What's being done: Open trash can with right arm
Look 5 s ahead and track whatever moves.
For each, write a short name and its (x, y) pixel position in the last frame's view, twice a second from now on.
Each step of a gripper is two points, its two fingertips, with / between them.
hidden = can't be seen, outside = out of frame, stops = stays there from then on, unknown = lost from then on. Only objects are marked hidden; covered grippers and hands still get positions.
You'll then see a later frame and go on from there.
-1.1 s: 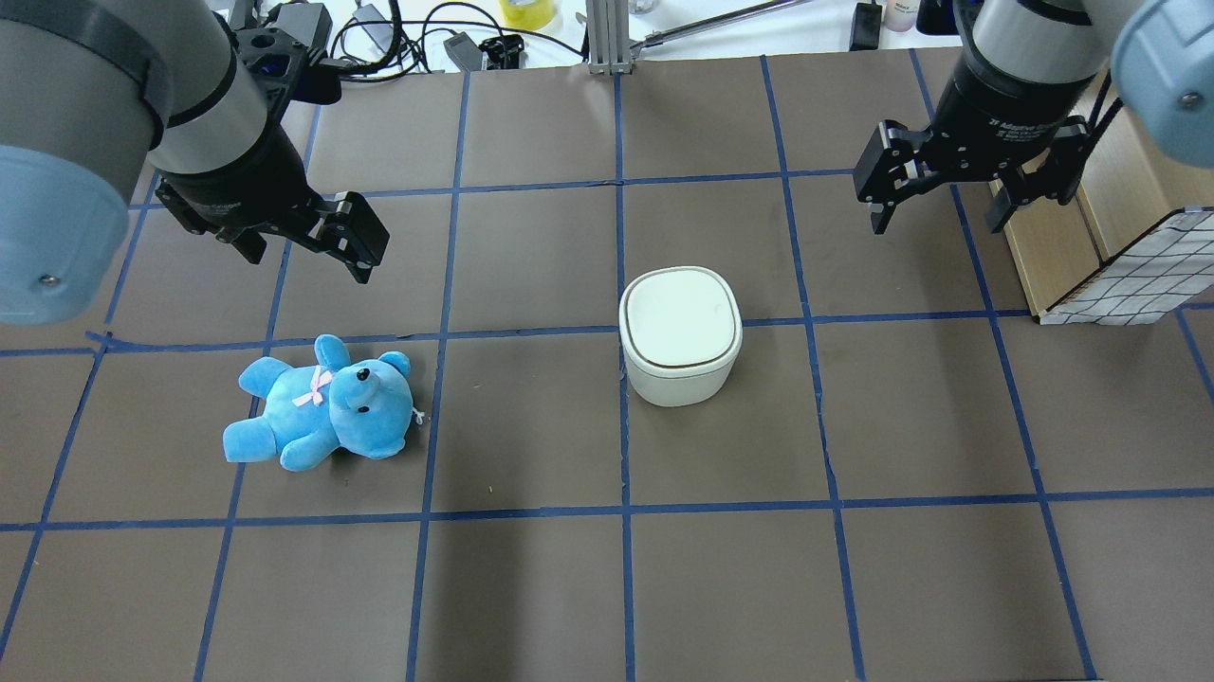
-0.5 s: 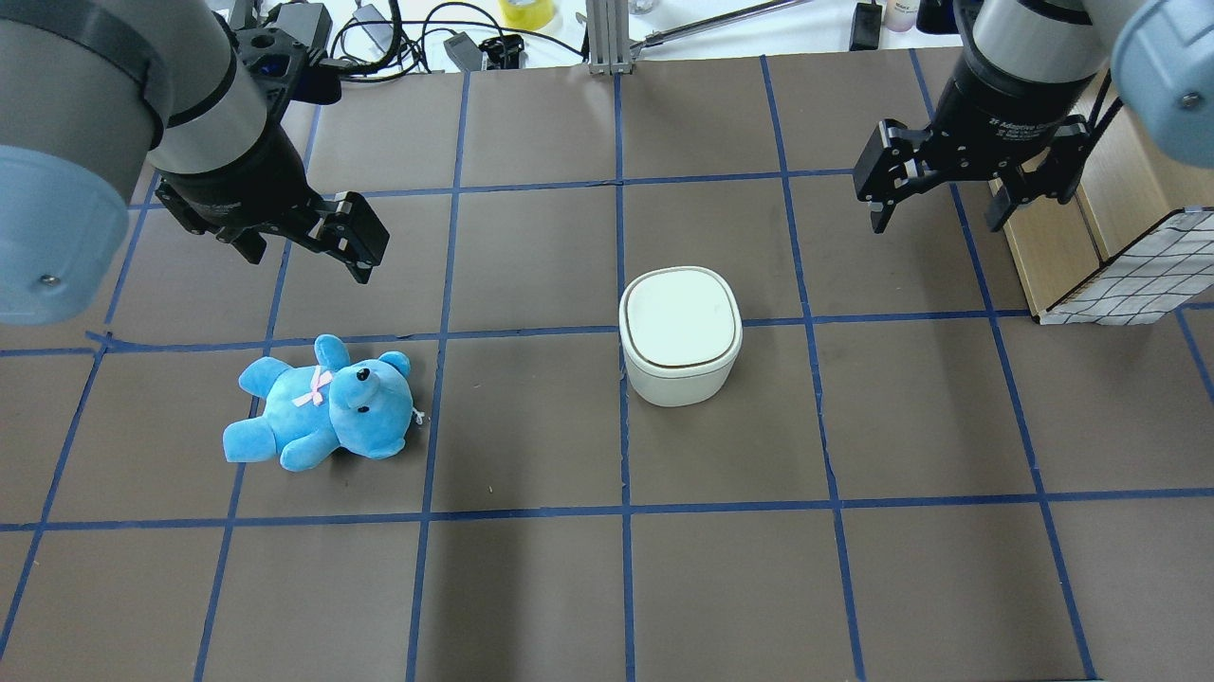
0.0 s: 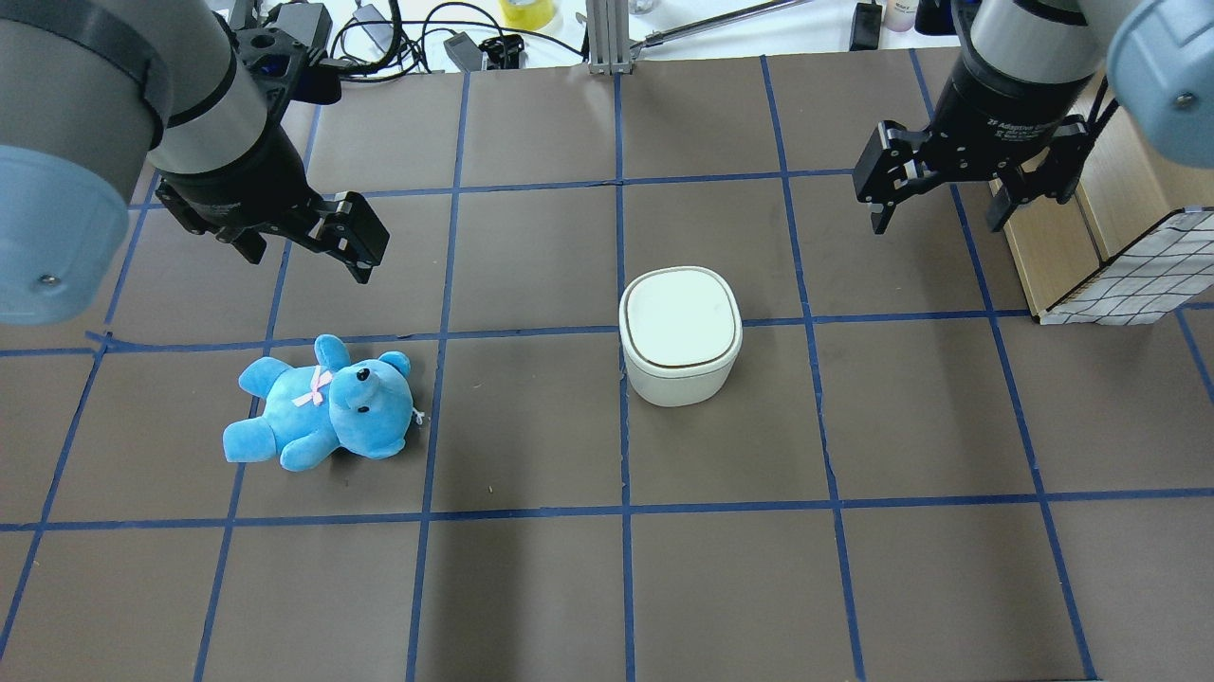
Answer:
robot's right gripper: (882, 226)/(989, 225) (878, 226)/(981, 226) (883, 229)/(965, 229) (897, 239)/(902, 240) (813, 249)/(814, 249) (753, 258)/(753, 258) (732, 278)/(733, 278) (723, 298)/(723, 298) (722, 309)/(722, 309) stops

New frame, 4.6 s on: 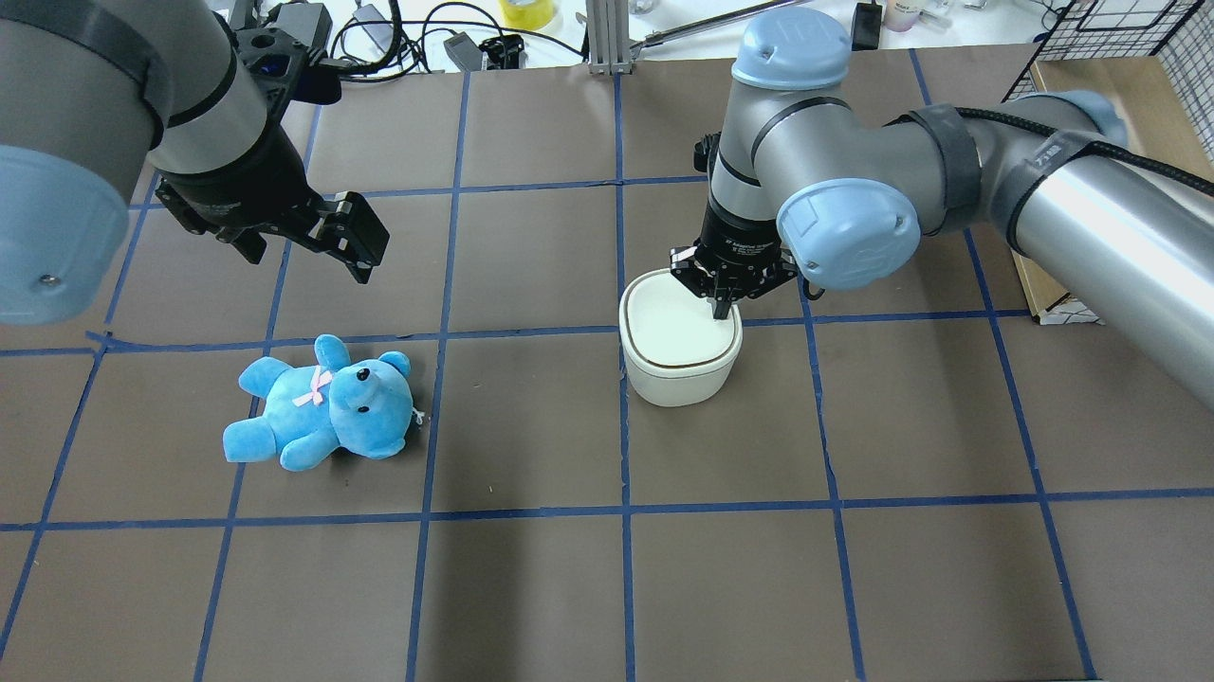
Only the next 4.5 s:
robot's right gripper: (722, 313)/(722, 313) (722, 314)/(722, 314) (724, 289)/(725, 289) (726, 223)/(774, 224) (787, 175)/(885, 175) (883, 171)/(988, 168) (901, 173)/(1012, 171) (887, 172)/(995, 173) stops

